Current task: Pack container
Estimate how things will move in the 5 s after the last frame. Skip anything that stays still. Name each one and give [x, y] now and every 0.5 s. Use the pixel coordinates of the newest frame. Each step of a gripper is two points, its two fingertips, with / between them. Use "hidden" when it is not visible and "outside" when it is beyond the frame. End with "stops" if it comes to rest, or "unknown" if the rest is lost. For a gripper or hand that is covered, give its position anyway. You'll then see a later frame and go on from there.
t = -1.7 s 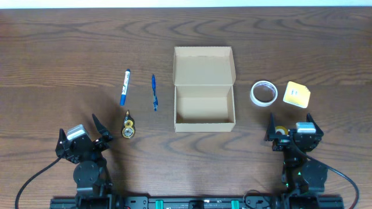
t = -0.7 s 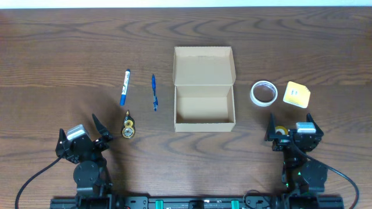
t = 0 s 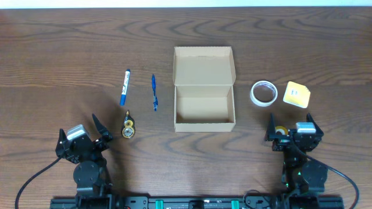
robot's left gripper: [63, 129]/[93, 116] [63, 129]/[93, 116] [63, 129]/[93, 116] [63, 129]/[93, 116] [63, 129]/[93, 116] [63, 129]/[93, 116] [65, 122]/[96, 110] [46, 115]/[85, 105] [72, 79]/[110, 79] [85, 69]/[121, 71] [90, 71]/[125, 75]
robot's right gripper: [272, 114]/[306, 114] [272, 114]/[306, 114] [272, 114]/[306, 114] [272, 114]/[306, 114] [272, 114]/[306, 114] [272, 114]/[306, 114] [279, 108]/[314, 108] [298, 98]/[342, 99] [305, 78]/[353, 74] [291, 102]/[335, 93] [289, 103]/[332, 93]

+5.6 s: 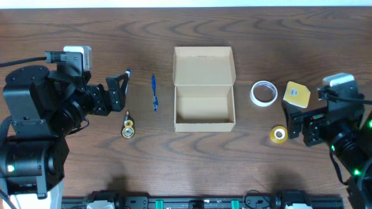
white tape roll: [264, 93] [264, 93] [264, 93] [264, 93] [264, 93] [264, 93] [264, 95] [264, 95] [269, 64] [228, 69] [208, 91]
robot's left gripper: [91, 73]/[126, 76] [73, 88]/[108, 82] [71, 91]/[105, 81] [71, 91]/[105, 81] [72, 91]/[105, 81] [73, 91]/[107, 81] stops
robot's right gripper: [283, 101]/[325, 89] [284, 98]/[327, 86] [286, 92]/[325, 89] [272, 82]/[302, 80] [258, 90]/[281, 88] [249, 101]/[265, 99] [253, 101]/[257, 101] [253, 96]/[254, 96] [258, 63]/[259, 63] [217, 73]/[217, 73] [196, 101]/[197, 100]

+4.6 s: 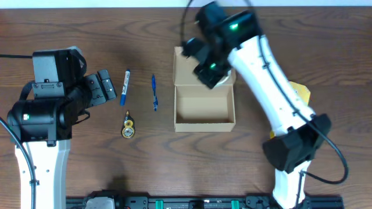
white tape roll: [217, 72] [206, 96] [201, 102] [196, 107] [190, 111] [187, 120] stops
open cardboard box: [205, 89] [205, 89] [205, 89] [204, 90] [204, 90] [199, 96] stops
robot's right gripper: [206, 81]/[206, 81] [199, 107]/[199, 106] [195, 113]/[196, 113] [190, 118]/[190, 118] [186, 125]/[186, 125] [181, 133]/[186, 122] [186, 118]/[193, 105] [214, 78]/[226, 66] [272, 71]/[293, 68] [281, 100]/[303, 105] [284, 97]/[309, 102]

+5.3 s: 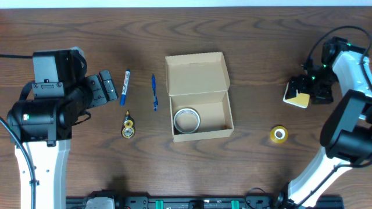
yellow sticky note pad: [297, 95] [297, 95] [297, 95] [297, 95] [297, 95] [297, 95] [298, 94] [300, 94] [301, 94] [301, 91] [302, 88]
robot's right gripper: [288, 97]/[312, 103] [294, 95]/[321, 103] [280, 95]/[306, 101] [280, 95]/[306, 100] [284, 96]/[310, 102] [284, 98]/[310, 103] [283, 100]/[308, 105] [286, 99]/[307, 104] [287, 99]/[307, 104] [287, 99]/[306, 104] [288, 93]/[307, 97]

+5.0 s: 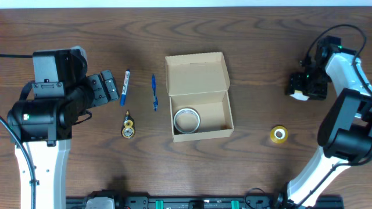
yellow sticky note pad: [302, 88] [286, 69] [266, 49] [239, 56] [215, 70] [203, 94] [204, 109] [206, 113] [210, 111] stops
robot's right gripper: [288, 93]/[307, 97] [274, 76]/[293, 76] [257, 62]/[277, 59] [223, 65]/[243, 54] [218, 93]/[238, 79] [206, 114]/[224, 97] [204, 131]/[220, 116] [209, 136]/[224, 122] [211, 129]/[227, 117] [209, 123]/[226, 112] [207, 119]/[228, 104]

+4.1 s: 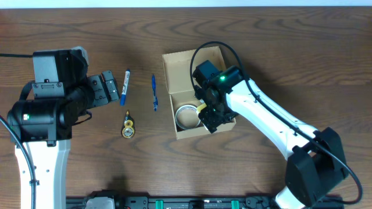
small yellow tape roll: hidden hidden hidden [279, 134] [279, 134] [279, 134] [279, 134] [279, 134] [278, 134] [273, 136] [270, 127]
robot's right gripper: [211, 128]/[227, 117] [208, 121]/[225, 109] [208, 118]/[229, 102] [221, 112]/[247, 97] [240, 104]/[270, 97] [256, 123]/[286, 123] [250, 129]/[278, 131] [260, 129]/[288, 137] [257, 130]/[280, 137] [255, 133]/[277, 137] [263, 132]/[268, 133]

